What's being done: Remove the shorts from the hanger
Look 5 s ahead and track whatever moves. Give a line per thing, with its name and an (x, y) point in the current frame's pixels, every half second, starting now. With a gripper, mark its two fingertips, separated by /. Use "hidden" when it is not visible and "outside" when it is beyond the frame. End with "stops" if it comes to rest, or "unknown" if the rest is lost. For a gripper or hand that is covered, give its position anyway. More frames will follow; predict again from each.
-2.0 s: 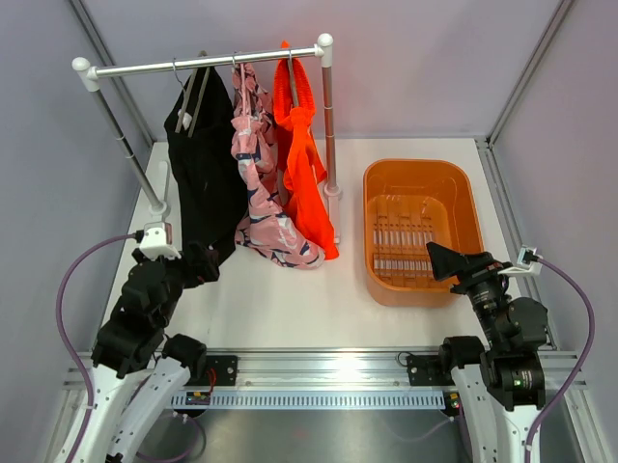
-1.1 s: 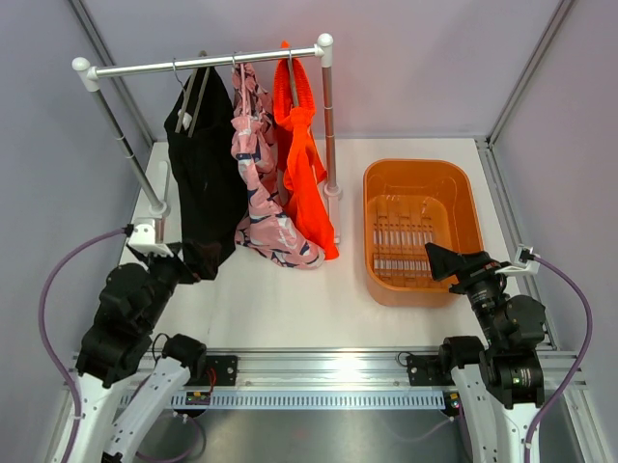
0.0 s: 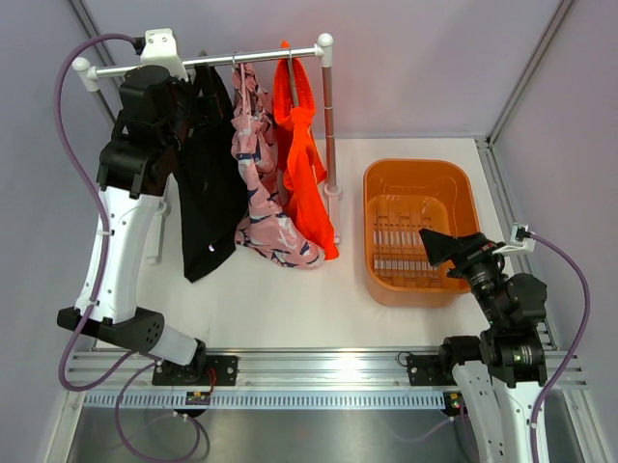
black shorts: (208, 177) (208, 177) (208, 177) (207, 177) (208, 176) (208, 175) (207, 175) (207, 175) (208, 180) (208, 188) (207, 204)
grey hanger: (192, 98) (192, 98) (192, 98) (190, 98) (189, 98) (187, 99) (186, 99) (185, 99) (187, 105) (187, 118) (187, 139)
robot's left gripper: (170, 99)/(210, 94) (171, 102)/(208, 98) (173, 100)/(207, 98) (176, 98)/(205, 96) (187, 96)/(197, 95) (191, 96)/(192, 96) (191, 96)/(192, 96) (194, 93)/(195, 93) (196, 98)/(197, 98) (196, 109)/(197, 109) (192, 130)/(192, 130)
robot's right gripper: (423, 229)/(442, 236) (420, 227)/(439, 233) (416, 223)/(435, 229) (411, 220)/(429, 227) (409, 220)/(427, 227) (409, 220)/(427, 228) (409, 221)/(427, 227) (408, 222)/(427, 228) (404, 223)/(424, 228) (401, 224)/(421, 228) (393, 222)/(413, 223)

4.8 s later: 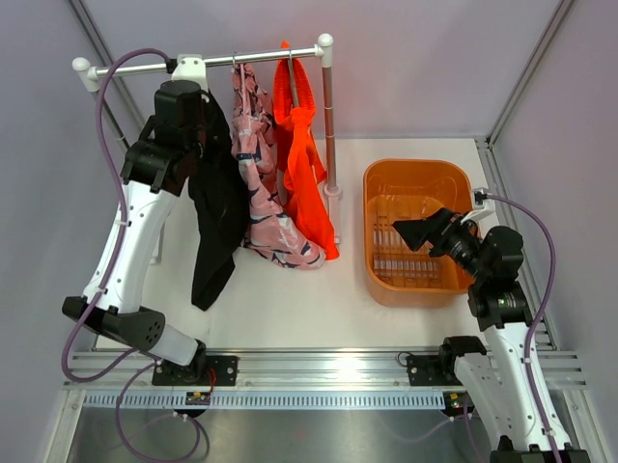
black shorts: (208, 197) (207, 219) (204, 242) (202, 253) (201, 257) (199, 260) (197, 263) (196, 265) (200, 274) (215, 281) (237, 281)
grey hanger: (188, 130) (184, 157) (188, 184) (189, 197) (188, 205) (187, 212) (184, 217) (181, 218) (179, 198) (187, 168) (173, 140)
robot's left gripper: (196, 122)/(196, 122) (188, 146)/(188, 146) (187, 173)/(188, 173) (188, 194)/(189, 194) (186, 202)/(186, 202) (183, 212)/(184, 212) (181, 217)/(182, 217) (179, 220)/(179, 220) (174, 204)/(174, 204) (187, 167)/(187, 167) (170, 139)/(170, 139)
robot's right gripper: (396, 222)/(416, 224) (370, 225)/(388, 220) (312, 233)/(329, 218) (232, 217)/(254, 203) (210, 210)/(235, 201) (211, 204)/(236, 200) (201, 218)/(222, 215) (207, 212)/(207, 212) (213, 219)/(213, 219) (228, 238)/(228, 238) (276, 250)/(276, 250)

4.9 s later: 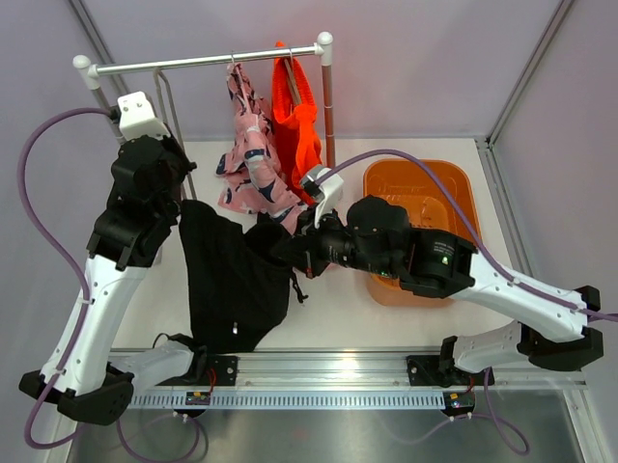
black shorts: (231, 278) (282, 300) (364, 269) (415, 204) (413, 176) (406, 207) (409, 217) stops
grey hanger: (175, 140) (158, 138) (174, 146) (198, 175) (203, 205) (204, 217) (200, 202) (193, 166) (190, 145) (189, 130) (188, 120)
pink patterned shorts: (262, 181) (265, 182) (263, 186) (267, 194) stops
robot's left gripper: (171, 139)/(171, 139) (144, 131)/(145, 131) (162, 134)/(162, 134) (198, 159)/(199, 159) (201, 193)/(201, 193) (203, 199)/(204, 199) (202, 187)/(202, 186) (192, 147)/(193, 147) (191, 126)/(191, 126) (186, 109)/(186, 109) (186, 100)/(186, 100)
robot's right gripper: (274, 249)/(274, 249) (295, 274)/(295, 274) (386, 190)/(386, 190) (468, 62)/(468, 62) (486, 54)/(486, 54) (423, 192)/(425, 193) (412, 182)/(440, 190) (398, 193)/(425, 197) (389, 196)/(415, 197) (381, 199)/(405, 198) (372, 198)/(395, 196)

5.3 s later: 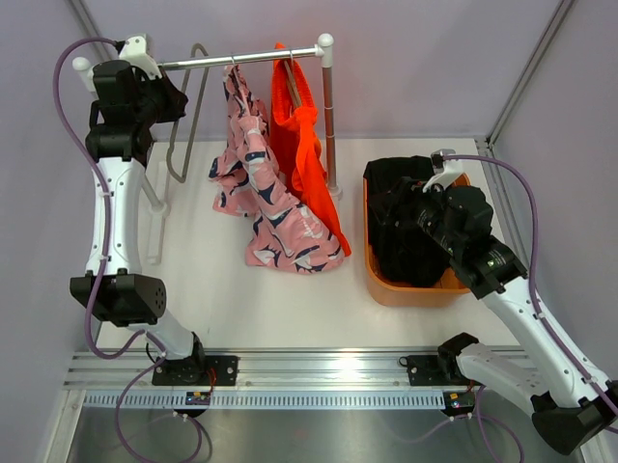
grey hanger: (186, 113) (183, 113) (184, 113) (184, 113) (178, 117) (182, 116) (179, 112) (176, 108) stops
robot's left gripper: (184, 98)/(184, 98) (180, 100)/(180, 100) (180, 97)/(180, 97) (184, 96)/(186, 96) (156, 103)/(168, 99) (140, 90)/(156, 85) (237, 103)/(251, 101) (244, 96)/(258, 93) (233, 95)/(246, 91) (229, 89)/(242, 85) (244, 91)/(245, 91)
robot's right gripper: (370, 198)/(393, 196) (367, 199)/(390, 198) (366, 200)/(389, 198) (365, 201)/(388, 199) (364, 202)/(386, 199) (365, 206)/(388, 203) (372, 216)/(395, 212) (380, 222)/(404, 219) stops

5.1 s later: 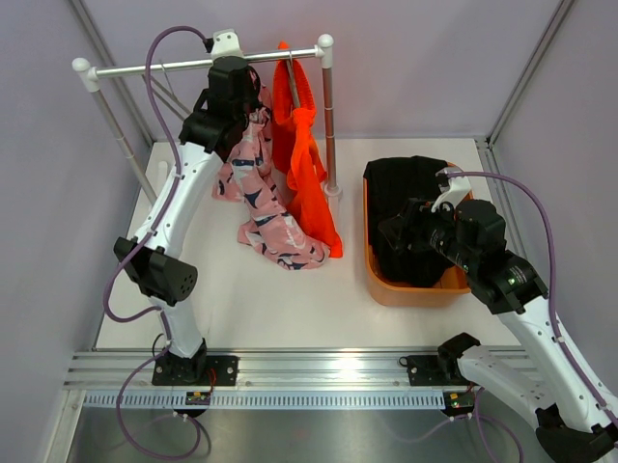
pink patterned shorts: (263, 188) (259, 191) (250, 216) (245, 251) (245, 275) (243, 283) (241, 284) (240, 285) (239, 288) (239, 293) (241, 300)
pink hanger: (246, 108) (242, 115) (245, 150) (251, 201) (257, 236) (257, 250) (253, 253) (251, 254) (252, 251) (258, 230) (258, 185)
robot's left gripper: (245, 91)/(245, 91) (241, 95)/(241, 95) (249, 128)/(249, 128) (247, 186)/(247, 186) (262, 241)/(262, 241) (261, 249)/(261, 249) (251, 255)/(251, 255) (250, 264)/(250, 264) (243, 273)/(243, 273) (249, 244)/(249, 244) (256, 190)/(256, 190)
robot's right gripper: (381, 224)/(405, 221) (379, 223)/(403, 221) (378, 221)/(402, 218) (352, 228)/(371, 221) (291, 244)/(310, 233) (271, 244)/(291, 236) (270, 239)/(274, 237) (289, 227)/(289, 227) (301, 216)/(301, 216) (268, 259)/(268, 259) (245, 318)/(245, 318)

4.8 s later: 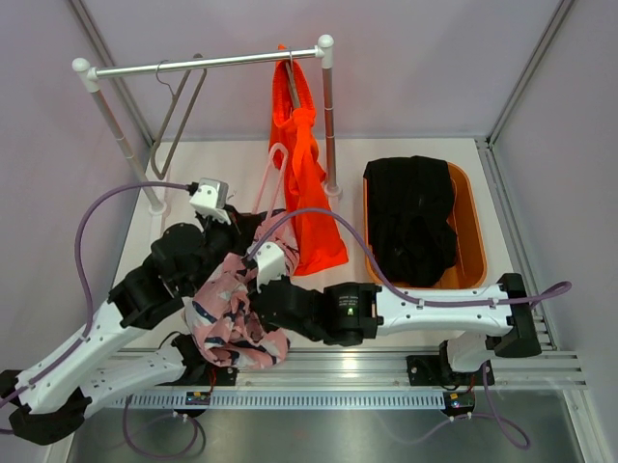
pink patterned shorts: (240, 297) (240, 306) (250, 309) (291, 291) (484, 213) (499, 216) (449, 211) (432, 222) (429, 233) (425, 228) (420, 229)
pink hanger: (265, 205) (246, 171) (228, 158) (217, 136) (225, 162) (231, 170) (234, 173) (236, 176) (236, 180) (233, 184) (230, 184)
robot's left gripper: (259, 215)/(259, 215) (255, 176)/(255, 176) (228, 147)/(228, 147) (217, 129)/(217, 129) (227, 156)/(227, 156) (233, 161)/(233, 161) (237, 164)/(237, 164) (239, 167)/(239, 167) (242, 170)/(242, 170) (238, 173)/(238, 173) (236, 169)/(236, 169)
robot's right gripper: (253, 303)/(253, 303) (232, 329)/(232, 329) (219, 368)/(219, 368) (330, 221)/(330, 221) outside (572, 90)/(572, 90) (491, 49)/(491, 49) (428, 174)/(428, 174) (378, 233)/(378, 233) (386, 217)/(394, 223) (408, 185)/(423, 194)

